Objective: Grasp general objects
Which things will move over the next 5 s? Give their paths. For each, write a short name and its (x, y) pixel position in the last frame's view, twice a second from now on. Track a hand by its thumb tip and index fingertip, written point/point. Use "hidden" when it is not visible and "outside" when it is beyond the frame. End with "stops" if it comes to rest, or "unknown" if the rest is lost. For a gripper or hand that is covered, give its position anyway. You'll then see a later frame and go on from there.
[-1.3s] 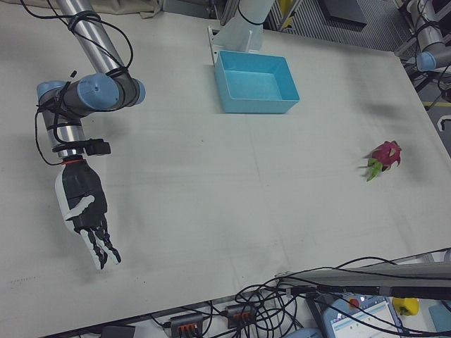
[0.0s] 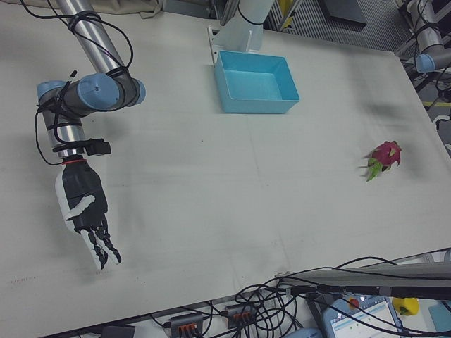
right robot hand: (437, 129)/(447, 146) (431, 127)/(442, 145) (425, 124)/(437, 144) (415, 123)/(429, 145) (390, 125)/(403, 154) (376, 129)/(388, 161) (383, 136)/(393, 164) (388, 141)/(396, 165) (386, 141)/(394, 165) (380, 140)/(388, 164) (377, 142)/(384, 166)

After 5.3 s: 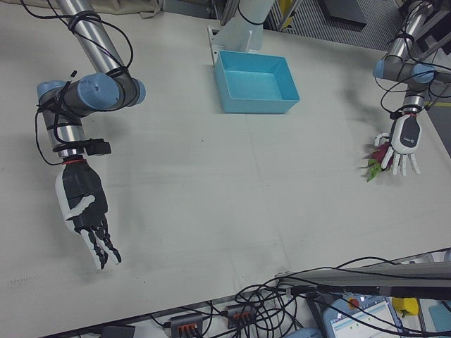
pink dragon fruit: (384, 158) (383, 158) (382, 158) (378, 152) (373, 143) (369, 134) (361, 121) (348, 101) (328, 73) (307, 56) (283, 49)
right robot hand: (376, 145)/(383, 168) (379, 145)/(379, 167) (381, 146)/(376, 166) (379, 139)/(372, 157) (377, 130)/(369, 146) (375, 120)/(365, 135) (370, 108)/(358, 121) (361, 91)/(346, 101) (342, 69)/(328, 72) (321, 54)/(306, 54) (299, 46)/(283, 46)

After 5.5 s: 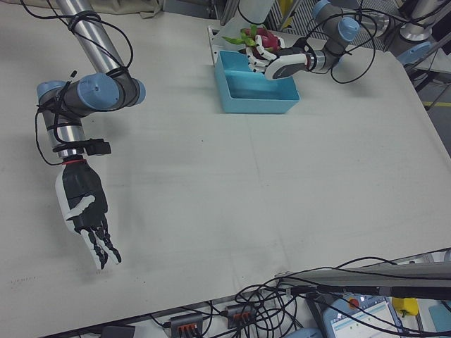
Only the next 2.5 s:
pink dragon fruit: (259, 41) (282, 52) (304, 62) (310, 50) (282, 60) (259, 72)
right robot hand: (275, 37)/(258, 37) (298, 47)/(280, 46) (321, 56)/(303, 54) (331, 31)/(308, 40) (327, 19)/(297, 42) (322, 15)/(289, 48)

